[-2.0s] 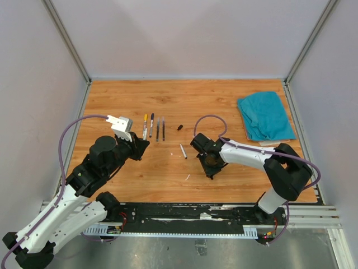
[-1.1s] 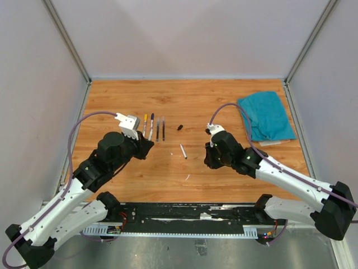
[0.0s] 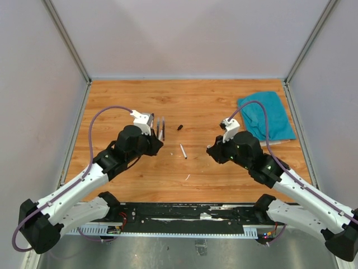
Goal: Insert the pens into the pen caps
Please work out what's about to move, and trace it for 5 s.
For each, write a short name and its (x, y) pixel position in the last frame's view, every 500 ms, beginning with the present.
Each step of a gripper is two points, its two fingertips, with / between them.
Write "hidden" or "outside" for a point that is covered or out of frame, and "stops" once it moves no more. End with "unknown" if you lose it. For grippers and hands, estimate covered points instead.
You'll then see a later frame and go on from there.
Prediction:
white marker pen: (160, 137) (175, 142) (183, 148) stops
black cap with white end: (208, 149) (216, 140) (215, 132) (208, 126) (198, 126) (196, 132) (193, 131) (192, 133) (191, 134) (190, 135) (190, 137)
robot's left gripper: (161, 142)/(162, 143) (176, 147)/(177, 147) (186, 154)/(187, 155) stops
robot's right gripper: (208, 149)/(210, 148) (215, 140)/(217, 140) (214, 132)/(216, 131) (204, 123)/(205, 122) (197, 126)/(198, 125) (195, 130)/(196, 129) (192, 129)/(192, 129) (191, 131)/(191, 131) (190, 133)/(190, 133) (189, 134)/(190, 134) (188, 136)/(189, 136)

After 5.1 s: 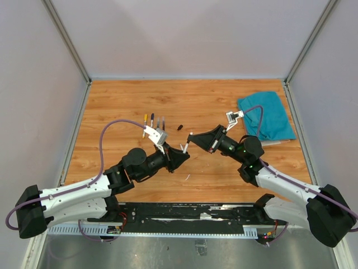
white marker pen: (186, 147) (187, 151) (187, 153) (186, 150) (184, 142) (181, 135) hidden hidden hidden hidden hidden
black cap with white end: (190, 138) (191, 142) (191, 145) (189, 142) (186, 134) (183, 127) hidden hidden hidden hidden hidden
robot's left gripper: (188, 154)/(189, 154) (188, 156)/(189, 157) (190, 159)/(190, 159) (190, 161)/(190, 162) (187, 156)/(188, 157) (187, 149)/(188, 149) (173, 136)/(174, 136) (172, 134)/(173, 134) (169, 134)/(170, 134) stops
robot's right gripper: (188, 137)/(189, 137) (189, 142)/(189, 141) (190, 145)/(191, 145) (191, 148)/(191, 148) (198, 149)/(205, 144) (206, 156)/(221, 150) (207, 160)/(225, 154) (210, 165)/(229, 159) stops

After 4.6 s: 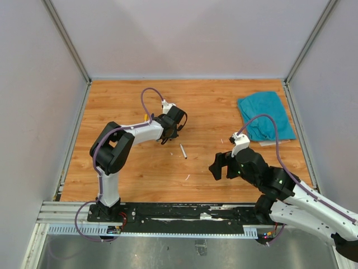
slim white pen: (183, 151) (183, 151) (183, 151) (184, 151) (184, 151) (185, 151) (186, 151) (187, 150) (188, 148) (185, 144) (181, 141)
robot's left gripper: (168, 134)/(171, 134) (167, 134)/(171, 134) (163, 118)/(168, 118) (144, 137)/(150, 137) (139, 138)/(146, 139) (138, 138)/(145, 139) (138, 139)/(145, 139) (137, 139)/(146, 139) (147, 139)/(156, 139) (172, 144)/(180, 146) (175, 144)/(182, 146)
robot's right gripper: (210, 167)/(228, 161) (209, 166)/(228, 160) (199, 165)/(216, 158) (182, 154)/(192, 149) (177, 148)/(182, 146) (179, 150)/(184, 148) (181, 149)/(184, 148) (183, 149)/(184, 149) (187, 145)/(187, 145) (184, 138)/(185, 138) (180, 136)/(180, 136)

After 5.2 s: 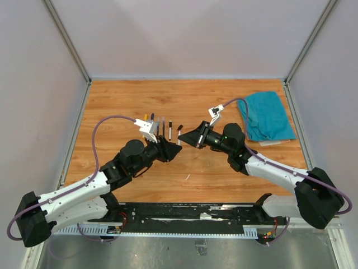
slim white pen: (179, 141) (179, 140) (177, 138) (157, 133) (138, 129) (136, 131) stops
small black pen cap: (180, 127) (180, 127) (180, 127) (180, 127) (180, 127) (180, 127) (180, 127) (185, 133) (189, 138) stops
robot's left gripper: (176, 145)/(181, 146) (180, 145)/(180, 145) (178, 143)/(179, 143) (158, 132)/(159, 132) (138, 136)/(138, 136) (136, 138)/(136, 138) stops
robot's right gripper: (179, 137)/(179, 137) (179, 137)/(179, 137) (182, 137)/(188, 135) (191, 130)/(203, 128) (181, 135)/(193, 132) (177, 129)/(189, 128) (177, 126)/(185, 125) (179, 127)/(183, 127) (184, 132)/(186, 131) (183, 129)/(189, 125) (185, 137)/(190, 133)

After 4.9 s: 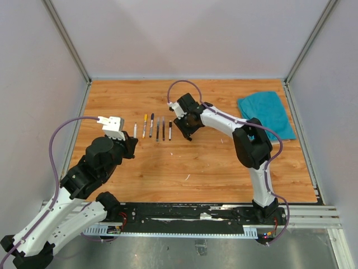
small black pen cap: (189, 138) (189, 138) (192, 140) hidden hidden hidden hidden (185, 176) stops
robot's right gripper: (185, 137)/(190, 133) (188, 140)/(191, 137) (192, 139)/(193, 138) (189, 150)/(190, 148) (182, 173)/(182, 172) (184, 178)/(184, 176) (183, 180)/(183, 172) (185, 173)/(196, 161) (180, 171)/(196, 172) (179, 174)/(193, 174) (180, 174)/(190, 175)

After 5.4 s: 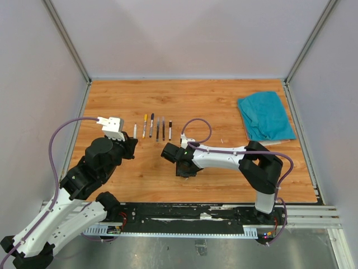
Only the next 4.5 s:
small black pen cap: (185, 176) hidden hidden hidden (189, 181) stops
robot's right gripper: (182, 175)/(188, 175) (182, 174)/(187, 171) (186, 183)/(187, 177) (187, 188)/(188, 176) (183, 175)/(193, 167) (185, 176)/(196, 174) (187, 178)/(193, 177) (186, 178)/(193, 177) (188, 178)/(192, 178) (189, 176)/(191, 176)

